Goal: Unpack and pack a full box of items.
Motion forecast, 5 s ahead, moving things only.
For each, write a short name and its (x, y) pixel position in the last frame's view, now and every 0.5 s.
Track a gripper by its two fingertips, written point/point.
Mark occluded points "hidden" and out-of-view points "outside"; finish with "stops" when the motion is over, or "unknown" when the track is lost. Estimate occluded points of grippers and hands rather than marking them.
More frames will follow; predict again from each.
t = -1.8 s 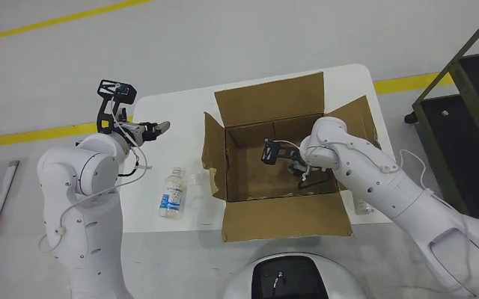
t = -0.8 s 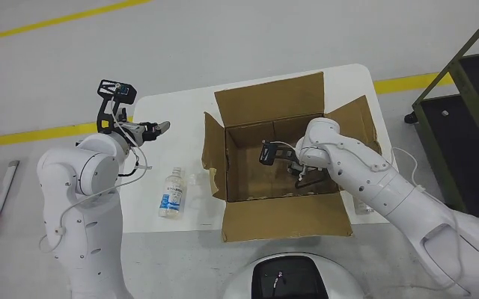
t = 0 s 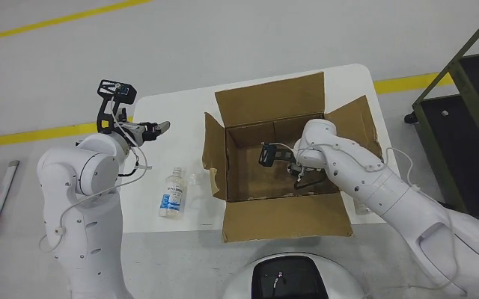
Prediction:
round metal flange: (295, 168) (289, 154) (295, 145) (302, 144) (317, 135) (351, 157) (385, 180) (377, 190) stops
robot's right gripper: (293, 170)/(295, 164) (289, 156)/(292, 150) (295, 146)/(298, 141) (300, 147)/(303, 143) (326, 120)/(328, 115) (421, 109)/(427, 104) (385, 178)/(389, 174) (377, 189)/(382, 184) (377, 189)/(381, 184) (374, 188)/(378, 183) (373, 179)/(387, 166)

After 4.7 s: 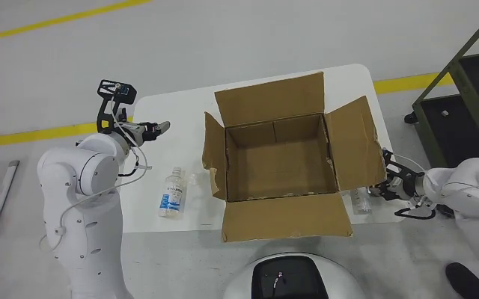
clear plastic bottle with blue and white label: (172, 194) (172, 194) (172, 194) (172, 194) (172, 194) (172, 194) (172, 194) (172, 194) (172, 194) (174, 195) (169, 181)
robot's left gripper: (122, 116)/(172, 126) (122, 116)/(172, 126) (122, 116)/(172, 126) (122, 116)/(172, 126) (127, 120)/(175, 130) (145, 162)/(186, 168) (149, 178)/(188, 182) (147, 202)/(185, 206) (154, 195)/(189, 201) (157, 195)/(191, 202) (169, 197)/(184, 201)
robot's right gripper: (370, 193)/(382, 179) (395, 150)/(403, 145) (416, 122)/(416, 122) (434, 87)/(434, 87) (402, 85)/(402, 84) (400, 87)/(400, 87) stops

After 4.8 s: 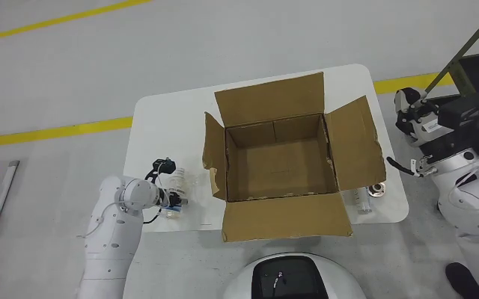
clear plastic bottle with blue and white label: (175, 195) (161, 161) (152, 127) (163, 99) (191, 85) (238, 91) (255, 116) (268, 143) (263, 152) (264, 162) (263, 170)
robot's left gripper: (161, 197)/(188, 203) (164, 183)/(179, 185) (142, 128)/(160, 130) (155, 109)/(172, 110) (186, 85)/(202, 86) (243, 113)/(256, 110) (246, 117)/(258, 115) (258, 157)/(275, 155) (256, 160)/(273, 156) (256, 173)/(274, 171) (253, 178)/(272, 176)

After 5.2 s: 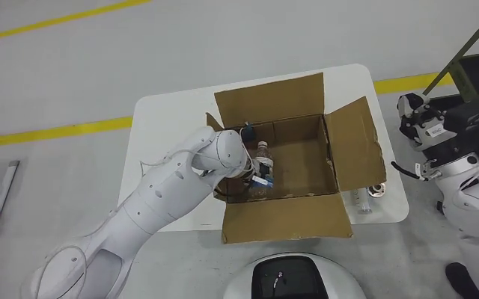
robot's left gripper: (252, 178)/(271, 177) (241, 177)/(281, 173) (242, 145)/(289, 148) (223, 135)/(273, 135) stops
robot's right gripper: (401, 96)/(401, 95) (406, 96)/(406, 96) (424, 94)/(424, 94) (401, 138)/(402, 138) (387, 172)/(397, 161) (384, 182)/(415, 149) (388, 196)/(421, 160) (388, 196)/(421, 160) (383, 197)/(415, 160) (382, 190)/(394, 174) (375, 195)/(387, 177)

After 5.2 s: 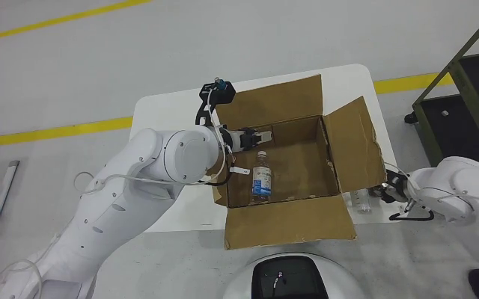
round metal flange: (376, 189) (376, 189) (376, 189) (373, 189) (373, 188) (373, 188) (379, 181) (398, 152) (408, 120) (350, 139) (301, 167)
robot's left gripper: (223, 136)/(273, 136) (223, 136)/(273, 136) (223, 136)/(273, 136) (223, 136)/(273, 136) (223, 136)/(273, 136) (223, 136)/(273, 136) (223, 136)/(273, 136) (223, 136)/(273, 136) (223, 136)/(273, 136) (192, 119)/(242, 111) (159, 126)/(206, 112)
robot's right gripper: (375, 196)/(387, 179) (373, 197)/(385, 180) (370, 195)/(382, 178) (368, 193)/(380, 178) (369, 192)/(380, 175) (369, 194)/(380, 179) (374, 185)/(378, 179) (411, 142)/(417, 140) (412, 117)/(414, 113) (349, 134)/(352, 129) (296, 169)/(299, 163)

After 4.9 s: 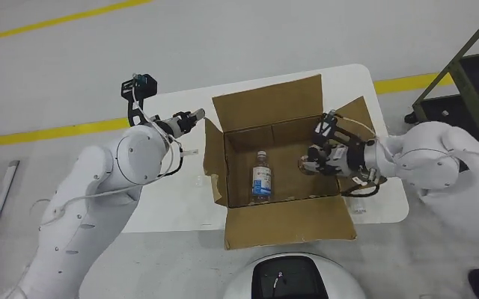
round metal flange: (306, 165) (278, 176) stops
robot's right gripper: (305, 164)/(308, 159) (276, 176)/(279, 171) (273, 179)/(276, 174) (268, 183)/(279, 167) (309, 107)/(310, 107) (455, 96)/(456, 96) (467, 145)/(467, 145) (412, 178)/(412, 178) (366, 189)/(401, 191) (362, 189)/(412, 192) (352, 191)/(400, 191)

